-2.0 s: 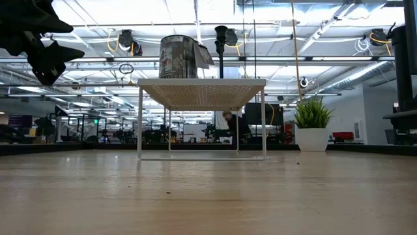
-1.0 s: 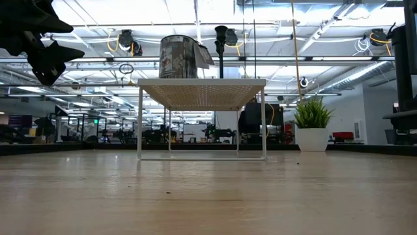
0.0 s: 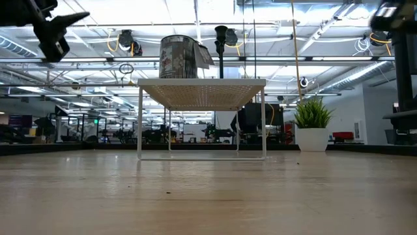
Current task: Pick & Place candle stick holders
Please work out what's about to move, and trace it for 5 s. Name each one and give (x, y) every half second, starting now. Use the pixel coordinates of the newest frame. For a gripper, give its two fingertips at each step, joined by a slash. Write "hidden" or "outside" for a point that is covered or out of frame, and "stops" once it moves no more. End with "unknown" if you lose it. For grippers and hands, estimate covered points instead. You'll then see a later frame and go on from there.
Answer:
black candlestick holder: hidden (366, 20) (328, 3) hidden hidden hidden hidden hidden hidden hidden hidden
robot's left gripper: (87, 13)/outside outside outside outside outside outside outside outside outside outside outside

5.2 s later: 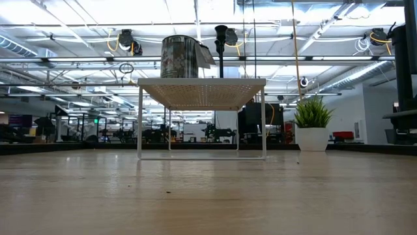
black candlestick holder: hidden hidden hidden hidden hidden hidden hidden (248, 12) (232, 18) (228, 31) (229, 38)
robot's left gripper: outside outside outside outside outside outside outside outside outside outside (89, 1)/outside
robot's right gripper: outside outside outside outside outside outside outside outside outside (218, 19)/(219, 20) (222, 31)/(222, 31)

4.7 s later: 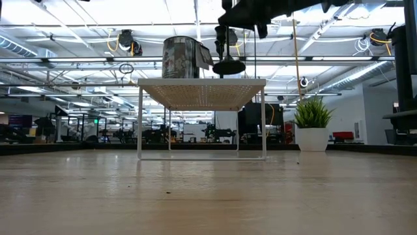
black candlestick holder: (228, 35) (229, 40) (228, 42) stops
robot's left gripper: outside (88, 0)/outside outside (88, 1)/outside (83, 25)/(83, 3) (80, 35)/(78, 14) (79, 35)/(73, 16) (87, 49)/(80, 25) (98, 45)/(89, 25) (89, 58)/(80, 40) (89, 59)/(80, 40)
robot's right gripper: (219, 22)/(219, 23) (222, 30)/(222, 30) (216, 36)/(216, 36) (216, 37)/(216, 37) (216, 40)/(217, 41) (216, 40)/(219, 46) (226, 41)/(230, 50) (244, 45)/(248, 54) (255, 46)/(256, 50) (280, 49)/(280, 49) (312, 42)/(312, 42)

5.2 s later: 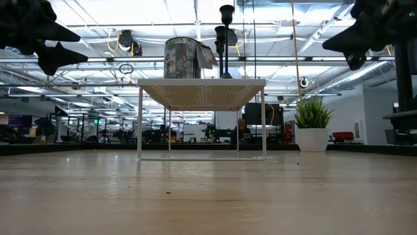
robot's left gripper: (89, 59)/(80, 40) (92, 65)/(85, 47) (95, 84)/(90, 68) stops
robot's right gripper: (322, 48)/(322, 48) (315, 71)/(315, 71) (317, 84)/(317, 84) (318, 91)/(318, 91) (315, 81)/(315, 81) (315, 77)/(315, 77) stops

